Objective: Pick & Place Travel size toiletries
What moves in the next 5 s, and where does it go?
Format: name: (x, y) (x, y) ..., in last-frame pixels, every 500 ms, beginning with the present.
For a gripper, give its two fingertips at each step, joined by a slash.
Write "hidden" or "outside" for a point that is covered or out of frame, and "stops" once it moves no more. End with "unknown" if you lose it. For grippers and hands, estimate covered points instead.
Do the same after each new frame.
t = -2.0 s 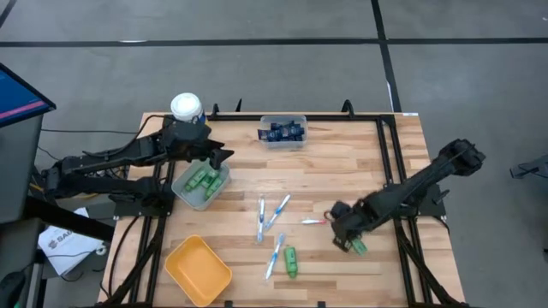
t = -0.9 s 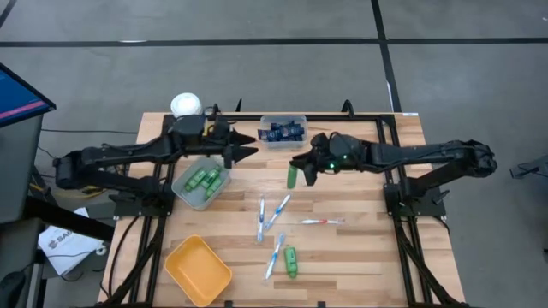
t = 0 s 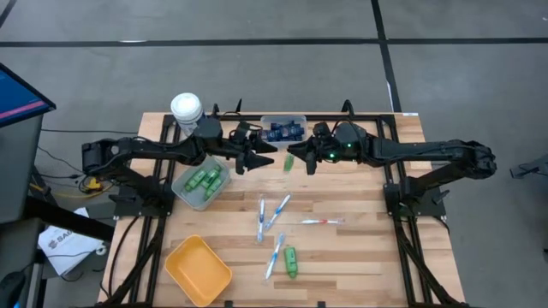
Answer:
small green bottle: (289, 162) (293, 151) (308, 153) (318, 154) (317, 154) (315, 153) (313, 152) (310, 159) (304, 158) (295, 149) (285, 146)
robot's right gripper: (288, 149)/(289, 146) (288, 144)/(288, 144) (312, 149)/(315, 147) (320, 155)/(324, 143) (324, 156)/(323, 144) (324, 159)/(323, 150) (324, 160)/(324, 153) (321, 164)/(322, 157) (314, 163)/(315, 156) (297, 152)/(299, 145) (289, 154)/(291, 147)

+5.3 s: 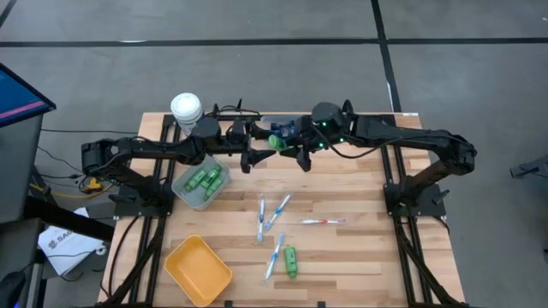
small green bottle: (278, 144) (276, 142) (274, 141) (272, 139) (270, 137) (260, 138) (239, 148) (224, 162) (214, 170) (208, 174) (205, 176)
robot's left gripper: (277, 136)/(276, 152) (279, 130)/(279, 148) (283, 132)/(282, 146) (282, 133)/(282, 142) (282, 131)/(281, 139) (270, 129)/(270, 137) (245, 144)/(247, 151) (231, 163)/(234, 167) (217, 173)/(221, 177) (207, 177)/(213, 181) (202, 180)/(208, 184)
robot's right gripper: (280, 153)/(282, 145) (276, 152)/(278, 145) (275, 153)/(276, 145) (275, 153)/(276, 145) (281, 155)/(282, 143) (315, 157)/(316, 145) (328, 165)/(331, 156) (326, 176)/(330, 168) stops

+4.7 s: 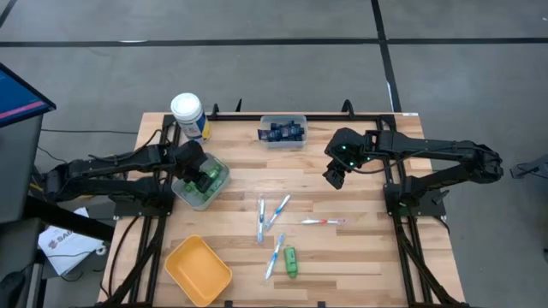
robot's left gripper: (205, 179)/(210, 183) (202, 180)/(208, 184) (202, 179)/(208, 185) (225, 161)/(230, 167) (231, 148)/(233, 155) (232, 154)/(232, 162) (238, 167)/(236, 177) (239, 174)/(236, 184) (226, 167)/(220, 179) (220, 164)/(213, 177) (215, 161)/(208, 175)
robot's right gripper: (323, 175)/(327, 167) (323, 175)/(327, 167) (323, 175)/(327, 167) (320, 171)/(326, 163) (310, 181)/(316, 173) (309, 182)/(314, 175) (307, 193)/(313, 186) (306, 214)/(312, 208) (302, 233)/(307, 229) (306, 242)/(307, 241) (293, 239)/(293, 239)

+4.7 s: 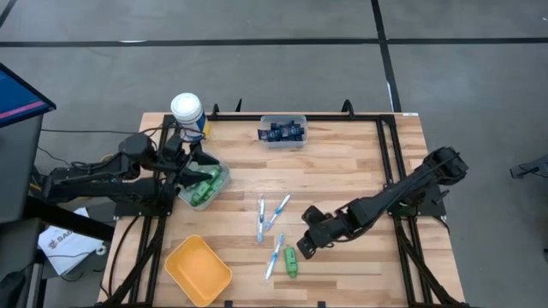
robot's left gripper: (219, 163)/(212, 175) (214, 160)/(208, 174) (209, 160)/(201, 173) stops
robot's right gripper: (301, 240)/(301, 240) (294, 235)/(294, 235) (283, 244)/(290, 238) (285, 254)/(295, 246) (290, 263)/(299, 255) (297, 252)/(304, 244) (292, 254)/(301, 244) (291, 254)/(300, 244) (290, 253)/(299, 243) (295, 253)/(302, 243) (297, 254)/(302, 246)

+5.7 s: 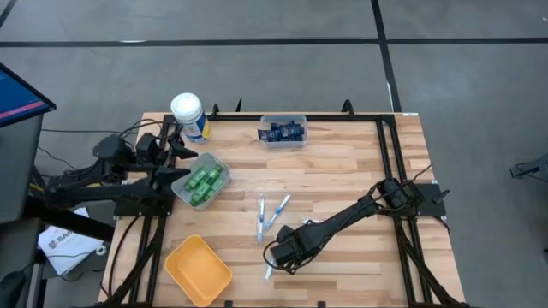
robot's left gripper: (199, 155)/(192, 170) (195, 156)/(188, 171) (195, 156)/(188, 171) (195, 154)/(189, 169) (177, 149)/(170, 165) (179, 152)/(173, 168) (206, 162)/(202, 174) (212, 166)/(208, 177) (205, 158)/(199, 169) (198, 154)/(190, 164) (191, 151)/(182, 162)
robot's right gripper: (297, 254)/(303, 245) (296, 254)/(302, 246) (296, 253)/(301, 245) (295, 252)/(300, 244) (294, 251)/(300, 242) (293, 249)/(299, 240) (294, 250)/(299, 242) (295, 251)/(300, 243) (294, 249)/(298, 241) (287, 242)/(292, 234) (269, 224)/(273, 216)

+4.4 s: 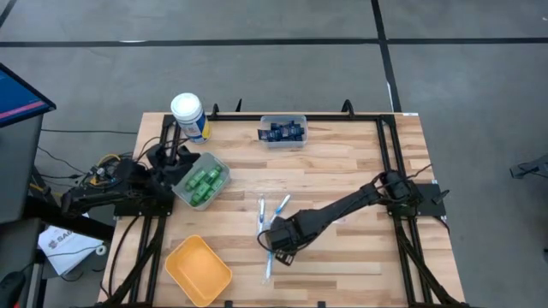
small green bottle: hidden hidden (245, 193) (240, 178) (235, 162) (226, 156) (210, 157) (206, 167) (206, 171) hidden hidden
robot's left gripper: (200, 155)/(193, 165) (193, 152)/(184, 162) (184, 147)/(174, 158) (180, 144)/(169, 155) (178, 143)/(167, 154) (176, 143)/(165, 154) (175, 143)/(164, 154) (175, 143)/(163, 154) (179, 146)/(168, 158) (218, 163)/(212, 172) (245, 176)/(247, 187)
robot's right gripper: (288, 244)/(293, 236) (275, 228)/(279, 220) (248, 208)/(252, 201) (242, 188)/(245, 181) (236, 167)/(240, 159) (231, 157)/(234, 149) (209, 164)/(213, 156) (211, 171)/(214, 160) (227, 164)/(232, 152) (265, 173)/(270, 160) (327, 155)/(336, 142)

